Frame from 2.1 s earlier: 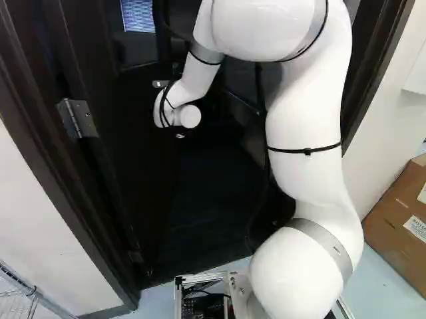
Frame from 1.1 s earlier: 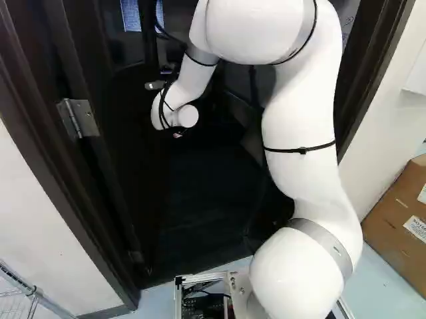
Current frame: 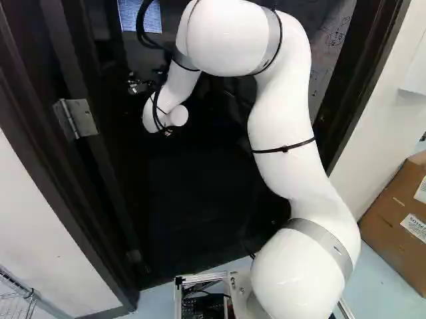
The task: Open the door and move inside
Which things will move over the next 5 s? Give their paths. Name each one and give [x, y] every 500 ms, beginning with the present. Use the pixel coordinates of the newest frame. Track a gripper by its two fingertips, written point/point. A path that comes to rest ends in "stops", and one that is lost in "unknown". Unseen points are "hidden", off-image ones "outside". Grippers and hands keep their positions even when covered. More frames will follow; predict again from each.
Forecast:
dark wooden door: [106, 115] [102, 116] [97, 117] [94, 117] stops
robot's right gripper: [127, 113]/[150, 104] [124, 115]/[147, 104] [122, 118]/[143, 105] [121, 118]/[143, 105] [115, 119]/[136, 105] [111, 121]/[131, 105] [113, 120]/[134, 105] [122, 120]/[143, 106] [132, 120]/[152, 106] [142, 120]/[163, 106] [152, 118]/[173, 106]

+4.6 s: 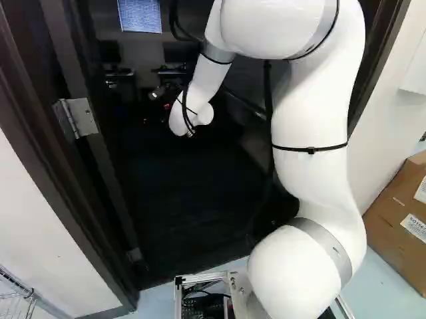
dark wooden door: [93, 118] [93, 118] [93, 118] [93, 118] [93, 118] [93, 118] [93, 118] [92, 119] [91, 122] [90, 124] [82, 133]
robot's right gripper: [144, 119]/[165, 106] [154, 118]/[175, 106] [161, 119]/[183, 108] [170, 120]/[194, 111] [181, 120]/[206, 113] [192, 120]/[219, 116] [198, 120]/[225, 116] stops

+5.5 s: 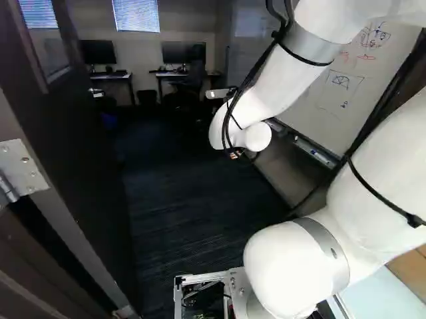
dark wooden door: [69, 145] [60, 159] [50, 173] [42, 194] [36, 227] [31, 265] hidden hidden hidden hidden hidden

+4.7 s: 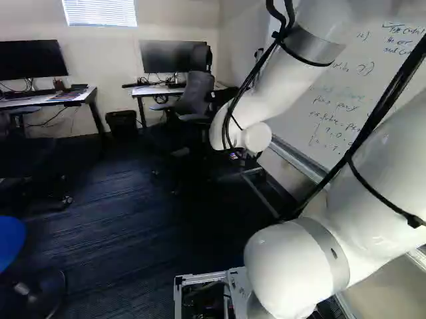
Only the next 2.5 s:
robot's right gripper: [199, 120]/[226, 117] [203, 125]/[230, 122] [212, 135]/[240, 132] [219, 142]/[247, 141] stops

